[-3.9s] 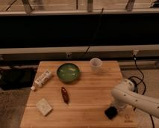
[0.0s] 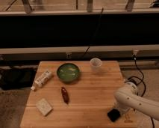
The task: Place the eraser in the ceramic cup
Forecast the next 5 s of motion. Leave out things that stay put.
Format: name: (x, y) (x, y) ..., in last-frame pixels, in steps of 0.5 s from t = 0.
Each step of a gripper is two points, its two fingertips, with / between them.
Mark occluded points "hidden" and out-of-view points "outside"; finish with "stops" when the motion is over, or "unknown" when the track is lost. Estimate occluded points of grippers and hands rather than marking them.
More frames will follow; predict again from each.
black eraser: (115, 115) (115, 115) (114, 115) (112, 109) (110, 98) (107, 88) (104, 77) (101, 70) (98, 64) (97, 62) (96, 59)
robot's right gripper: (119, 115)/(118, 114) (120, 115)/(119, 114) (119, 114)/(117, 113) (117, 108)/(116, 107) (113, 97)/(112, 97) (110, 87)/(109, 87) (108, 76)/(107, 75) (104, 68)/(104, 67) (102, 65)/(101, 65) (101, 63)/(100, 63) (100, 60)/(99, 59)

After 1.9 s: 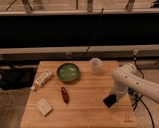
black eraser: (111, 100) (107, 90) (105, 78) (101, 71) (98, 65) (98, 62) (96, 60) (96, 58) (96, 61) stops
robot's right gripper: (114, 99)/(113, 98) (111, 90)/(110, 89) (109, 78)/(108, 77) (105, 69)/(105, 68) (102, 66)/(102, 65) (101, 64)/(101, 63) (100, 60)/(99, 60) (100, 60)/(99, 59) (104, 66)/(97, 60) (106, 68)/(96, 59) (105, 68)/(94, 58)

